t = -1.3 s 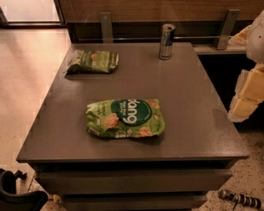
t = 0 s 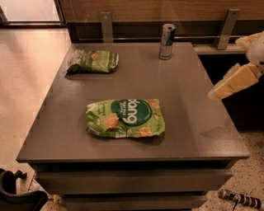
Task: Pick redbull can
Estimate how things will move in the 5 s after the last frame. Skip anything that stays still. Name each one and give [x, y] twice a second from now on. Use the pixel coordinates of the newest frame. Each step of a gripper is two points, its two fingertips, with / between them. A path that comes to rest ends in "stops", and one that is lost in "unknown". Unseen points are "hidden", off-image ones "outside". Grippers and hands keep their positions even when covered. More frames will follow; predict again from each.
blue and silver Red Bull can: [167, 42] [167, 42] [167, 42] [167, 42] [167, 42] [167, 42] [167, 42] [167, 42] [165, 42] [162, 43] [162, 43]
robot gripper: [211, 96]/[237, 42] [198, 73]/[234, 26] [187, 55]/[231, 13] [184, 55]/[227, 16] [173, 53]/[212, 21] [164, 51]/[198, 24] [157, 49]/[189, 26] [154, 48]/[178, 32] [156, 44]/[170, 36] [157, 43]/[166, 37] [157, 43]/[165, 37]

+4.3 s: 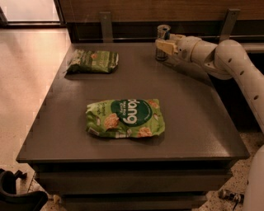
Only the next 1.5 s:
blue and silver Red Bull can: [163, 43] [162, 43] [162, 43] [160, 37]
robot gripper: [157, 43]/[166, 37] [157, 43]/[165, 37] [157, 43]/[165, 37] [155, 36]/[163, 31]

